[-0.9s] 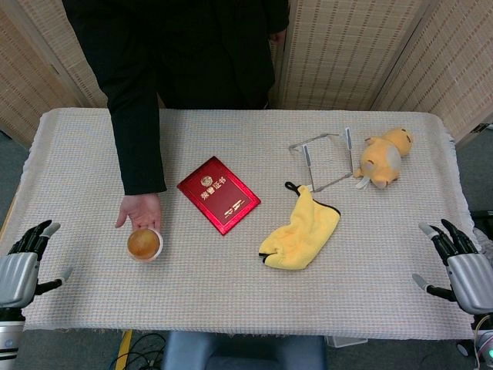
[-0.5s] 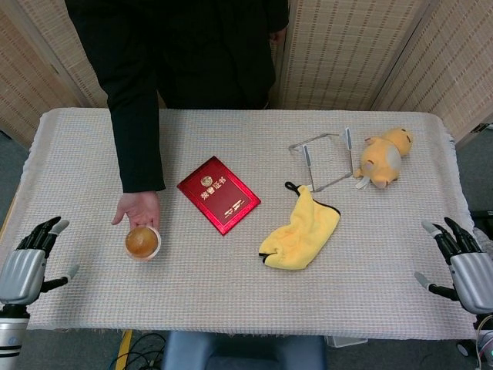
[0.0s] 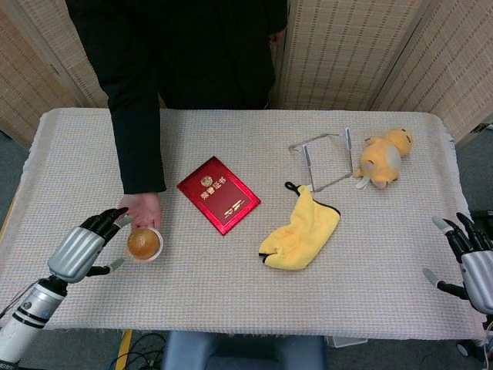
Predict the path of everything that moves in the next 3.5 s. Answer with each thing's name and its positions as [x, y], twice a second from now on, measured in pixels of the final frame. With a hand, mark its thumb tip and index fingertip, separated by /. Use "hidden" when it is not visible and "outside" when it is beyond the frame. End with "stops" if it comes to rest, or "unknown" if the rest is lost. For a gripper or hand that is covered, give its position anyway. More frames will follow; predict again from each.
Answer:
orange jelly cup: [145, 244] [149, 244] [157, 243] [163, 233] [146, 243] [146, 253] [149, 260] [153, 261]
left robot hand: [123, 260]/[133, 217] [139, 259]/[156, 224] [150, 257]/[164, 224] [155, 245]/[166, 213] [136, 257]/[146, 224] [136, 266]/[146, 234] [133, 271]/[143, 234] [129, 271]/[139, 224]
person's outstretched hand: [116, 224]/[136, 245] [118, 224]/[139, 244] [125, 224]/[147, 244] [131, 220]/[154, 240] [127, 221]/[149, 241] [129, 220]/[155, 241] stops

